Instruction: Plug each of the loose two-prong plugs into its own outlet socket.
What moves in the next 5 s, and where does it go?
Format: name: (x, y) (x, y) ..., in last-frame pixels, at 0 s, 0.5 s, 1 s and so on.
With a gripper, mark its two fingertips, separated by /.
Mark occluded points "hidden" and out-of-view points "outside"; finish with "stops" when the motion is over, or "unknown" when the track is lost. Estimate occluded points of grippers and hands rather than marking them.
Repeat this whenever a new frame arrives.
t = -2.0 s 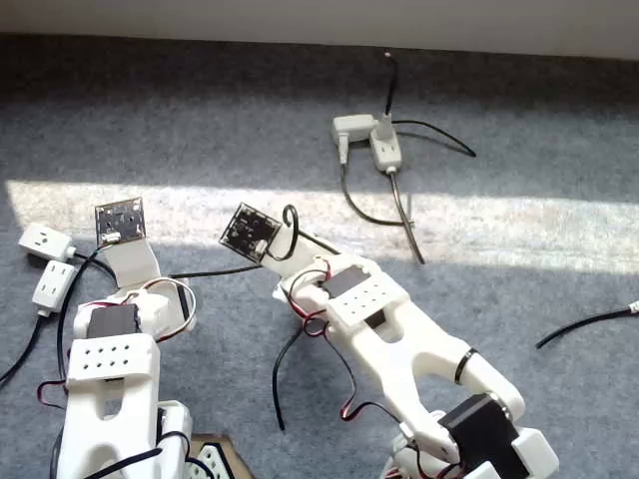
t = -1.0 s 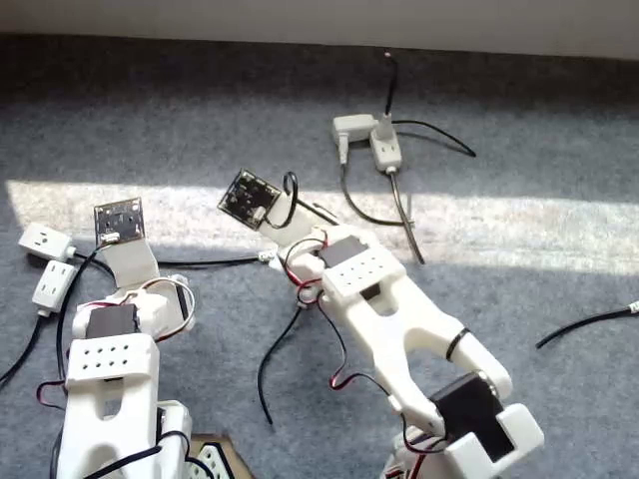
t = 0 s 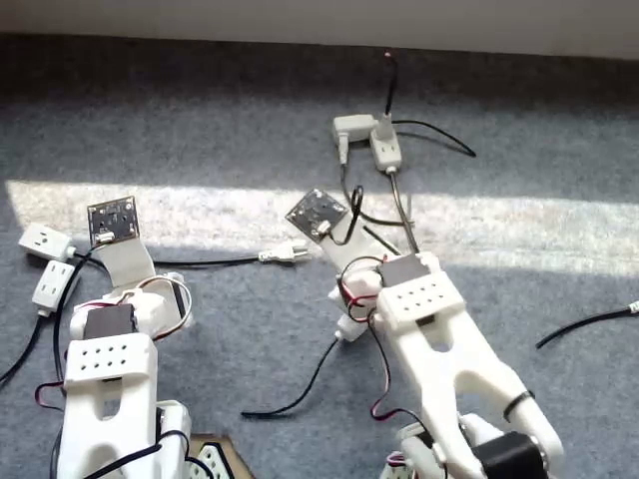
white outlet socket with black cord: (359, 318) (362, 318) (362, 318) (362, 318) (350, 309) (344, 303) stops
left gripper: (159, 321)/(175, 319) (161, 320)/(177, 319) (163, 321)/(179, 320) (163, 321)/(179, 320) (165, 321)/(181, 321) (168, 321)/(184, 321) (204, 283)/(228, 296) (249, 247)/(271, 274) (269, 238)/(280, 271) (271, 238)/(279, 269) (278, 237)/(286, 268)
right gripper: (353, 310)/(369, 300) (363, 313)/(381, 306) (376, 324)/(393, 318) (377, 346)/(394, 340) (366, 324)/(383, 317) (399, 310)/(416, 308) (425, 311)/(442, 314) stops

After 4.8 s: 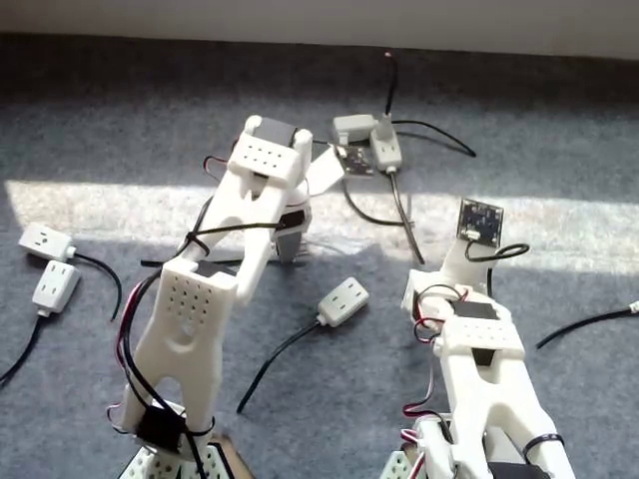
white two-prong plug with black cord: (283, 252) (285, 251) (288, 247) (297, 244) (306, 240) (317, 237) (335, 241) (350, 254) (366, 267) (363, 270) (355, 278)
left gripper: (277, 236)/(286, 264) (280, 239)/(288, 273) (285, 241)/(290, 260) (292, 237)/(300, 255) (300, 233)/(311, 250) (310, 231)/(324, 247) (324, 231)/(349, 250) (340, 244)/(364, 264) (358, 255)/(380, 278) (354, 255)/(375, 280) (346, 257)/(367, 282)
right gripper: (425, 313)/(442, 316) (425, 313)/(442, 316) (425, 313)/(442, 316) (428, 312)/(445, 315) (431, 310)/(448, 314) (432, 306)/(449, 311) (427, 296)/(444, 301) (414, 254)/(433, 255) (385, 252)/(399, 242) (364, 280)/(370, 258) (349, 279)/(354, 254)

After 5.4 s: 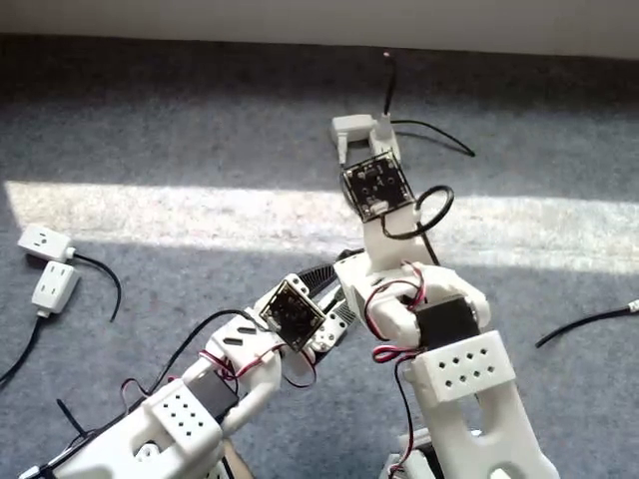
white two-prong plug with black cord: (350, 285) (352, 285) (356, 264) (356, 270) (353, 273) (354, 269) (337, 253) (322, 253) (323, 261) (334, 272) (348, 285)
left gripper: (345, 264)/(366, 286) (354, 269)/(371, 291) (351, 253)/(372, 271) (352, 259)/(371, 278) (349, 263)/(368, 281) (349, 259)/(368, 278) (329, 244)/(352, 260) (313, 243)/(337, 259) (315, 253)/(336, 269) (326, 264)/(344, 281) (340, 277)/(358, 294)
right gripper: (349, 282)/(354, 259) (365, 284)/(379, 269) (378, 242)/(388, 223) (377, 263)/(389, 246) (378, 269)/(391, 252) (382, 265)/(396, 249) (431, 272)/(447, 268) (448, 305)/(465, 309) (449, 322)/(465, 329) (459, 322)/(474, 331) (469, 321)/(482, 332)

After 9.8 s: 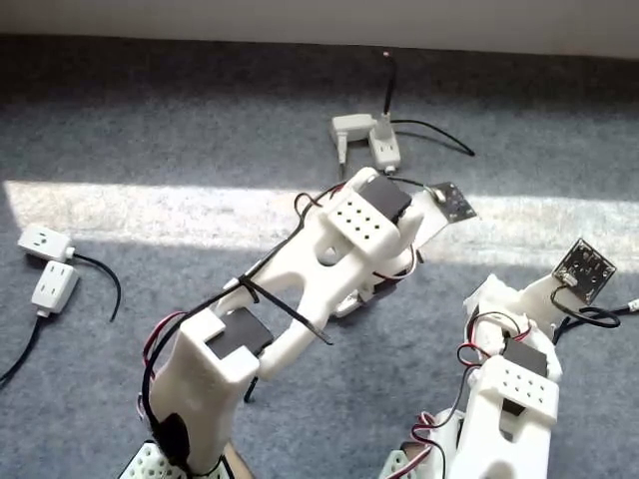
white two-prong plug with black cord: (363, 288) (363, 285) (363, 282) (363, 282) (363, 281) (363, 281) (363, 281) (358, 284) (352, 286) (346, 286) (342, 287)
left gripper: (355, 280)/(373, 296) (355, 278)/(372, 294) (355, 275)/(372, 293) (355, 275)/(370, 294) (354, 274)/(369, 293) (355, 274)/(369, 293) (355, 274)/(369, 293) (350, 277)/(362, 299) (344, 278)/(355, 305) (337, 279)/(347, 318) (331, 281)/(340, 326)

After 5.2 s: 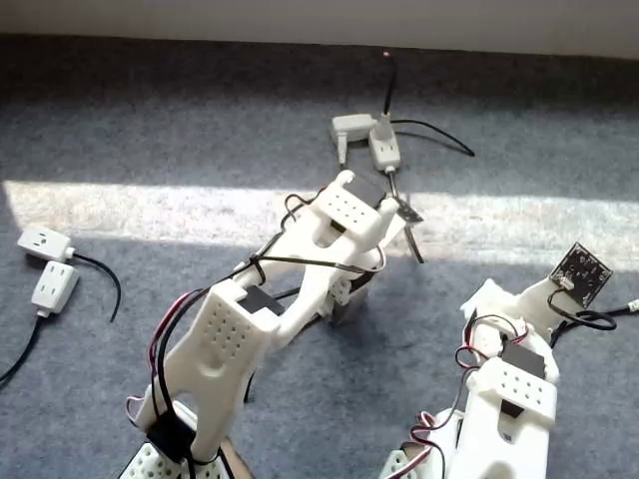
white two-prong plug with black cord: (342, 287) (349, 246) (332, 115) (314, 104) (321, 96) stops
white outlet socket with black cord: (338, 297) (347, 249) (328, 135) (310, 125) (319, 115) stops
left gripper: (330, 282)/(339, 321) (337, 237)/(353, 269) (315, 121)/(345, 136) (287, 108)/(321, 121) (251, 107)/(293, 117) (211, 188)/(251, 196) (170, 270)/(208, 276) (149, 318)/(184, 322) (158, 316)/(188, 320) (149, 320)/(175, 319) (85, 337)/(110, 327)
right gripper: (473, 323)/(485, 336) (473, 323)/(485, 336) (473, 323)/(485, 336) (472, 322)/(484, 335) (473, 320)/(486, 332) (480, 312)/(493, 322) (486, 304)/(501, 312) (505, 312)/(520, 321) (545, 345)/(557, 357) (574, 371)/(584, 385) (566, 369)/(577, 382)

